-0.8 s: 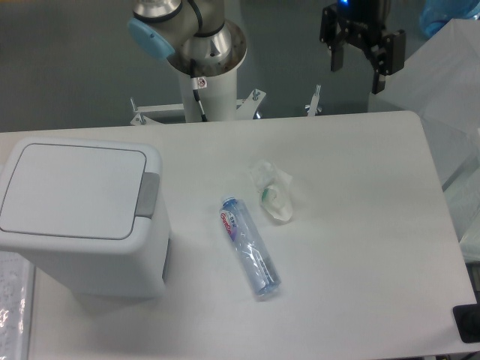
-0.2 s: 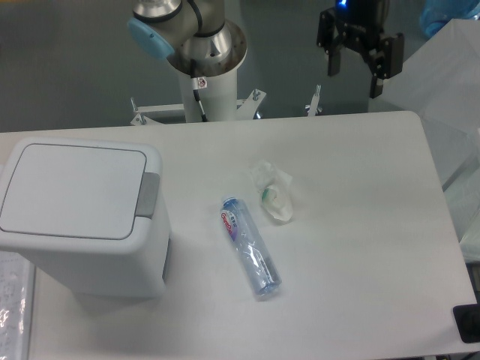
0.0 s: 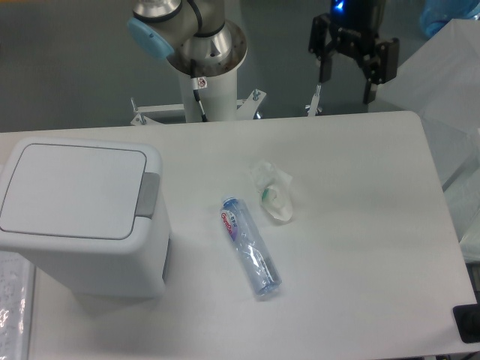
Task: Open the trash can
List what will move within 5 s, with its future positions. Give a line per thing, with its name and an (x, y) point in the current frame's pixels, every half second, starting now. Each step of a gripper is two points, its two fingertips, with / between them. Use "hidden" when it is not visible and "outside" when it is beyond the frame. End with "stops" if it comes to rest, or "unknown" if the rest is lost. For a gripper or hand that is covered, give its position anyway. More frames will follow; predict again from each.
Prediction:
white trash can lid: (73, 191) (73, 191) (73, 191) (73, 191) (73, 191) (73, 191) (73, 191) (73, 191) (73, 191) (73, 191) (57, 183)
gripper: (367, 100)/(326, 81) (338, 125)/(292, 109) (291, 172)/(244, 154) (249, 203)/(191, 194) (213, 211)/(156, 199) (208, 210)/(152, 199) (207, 212)/(152, 201) stops

